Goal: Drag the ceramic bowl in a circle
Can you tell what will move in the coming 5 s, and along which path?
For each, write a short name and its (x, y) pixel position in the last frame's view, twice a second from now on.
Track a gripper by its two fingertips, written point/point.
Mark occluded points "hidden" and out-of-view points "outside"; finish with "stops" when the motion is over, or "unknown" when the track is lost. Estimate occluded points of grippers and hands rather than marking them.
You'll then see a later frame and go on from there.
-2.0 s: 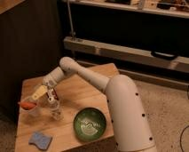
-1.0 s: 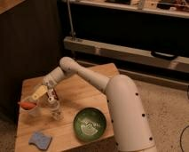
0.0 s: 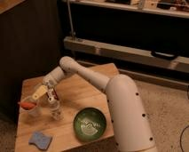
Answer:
robot's right gripper: (31, 99)/(33, 89) (40, 94)/(39, 80) (56, 97)/(55, 80) (73, 107)/(74, 87) (73, 107)/(73, 87) (77, 107)/(65, 85) (88, 103)/(67, 86) (92, 103)/(70, 86) (94, 97)/(70, 90) (101, 88)/(80, 86) (103, 94)/(82, 96)

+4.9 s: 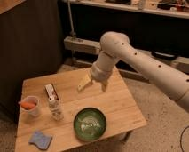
green ceramic bowl: (90, 124) (90, 124) (90, 124) (90, 124) (90, 124) (90, 124) (88, 125) (86, 126) (86, 127) (82, 123) (77, 119)
clear plastic bottle: (55, 109) (55, 109) (55, 109) (55, 109) (55, 109) (55, 109) (55, 109) (55, 109) (55, 109) (53, 109) (51, 108)
robot's right gripper: (101, 92)/(80, 93) (115, 100)/(97, 106) (118, 104)/(104, 109) (116, 110)/(101, 113) (111, 112)/(96, 114) (108, 113)/(94, 115) (103, 115)/(94, 116) (103, 117)/(95, 118) (104, 119)/(96, 120) (101, 120)/(94, 121) (93, 118)/(92, 118)

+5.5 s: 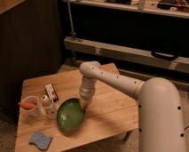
green ceramic bowl: (71, 115) (80, 108) (89, 103) (97, 103) (105, 105) (110, 112) (108, 120) (95, 128) (79, 137) (68, 141) (72, 128)
robot's right gripper: (85, 108)/(84, 108) (92, 102)/(91, 102) (101, 99)/(100, 99) (110, 99)/(109, 99) (117, 102)/(116, 102) (124, 109)/(123, 109) (122, 117)/(121, 117) (116, 124)/(114, 125) (97, 135)/(96, 136) (81, 137)/(80, 138) (85, 123)/(83, 124)

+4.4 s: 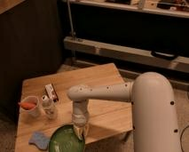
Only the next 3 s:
green ceramic bowl: (67, 143) (71, 131) (76, 119) (80, 109) (85, 100) (92, 101) (100, 101)
robot's right gripper: (82, 138)/(81, 139) (83, 127)/(82, 127) (90, 108)/(89, 108) (91, 99)/(90, 100) (98, 94)/(97, 95) (106, 95)/(105, 95) (113, 98)/(112, 98)

